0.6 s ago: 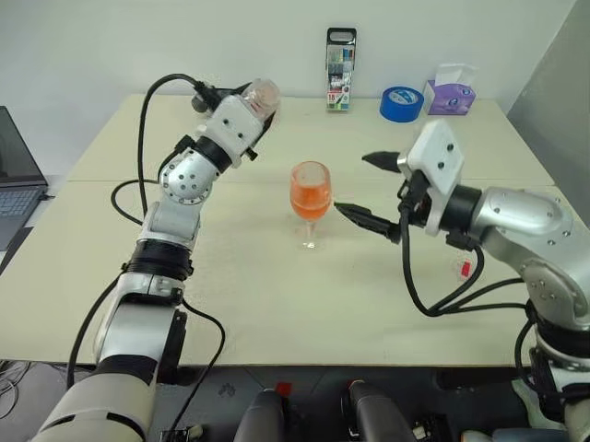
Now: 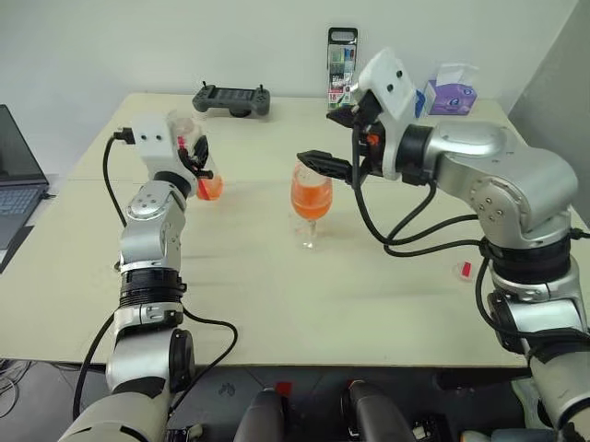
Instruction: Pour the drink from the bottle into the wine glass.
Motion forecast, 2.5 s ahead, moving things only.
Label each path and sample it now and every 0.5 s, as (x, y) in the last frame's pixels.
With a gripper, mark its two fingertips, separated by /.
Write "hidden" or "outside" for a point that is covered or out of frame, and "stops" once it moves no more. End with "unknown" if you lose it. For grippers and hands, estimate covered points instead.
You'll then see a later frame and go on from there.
clear plastic bottle with orange drink: (195, 156) (194, 181) stops
left gripper: (171, 136)/(204, 136) (169, 160)/(202, 161) (173, 160)/(209, 163) (172, 172)/(216, 177) (176, 187)/(218, 193) (172, 192)/(214, 196)
right gripper: (326, 115)/(297, 155) (315, 114)/(287, 155) (311, 122)/(285, 164) (316, 124)/(290, 166) (321, 124)/(296, 167) (330, 121)/(306, 165)

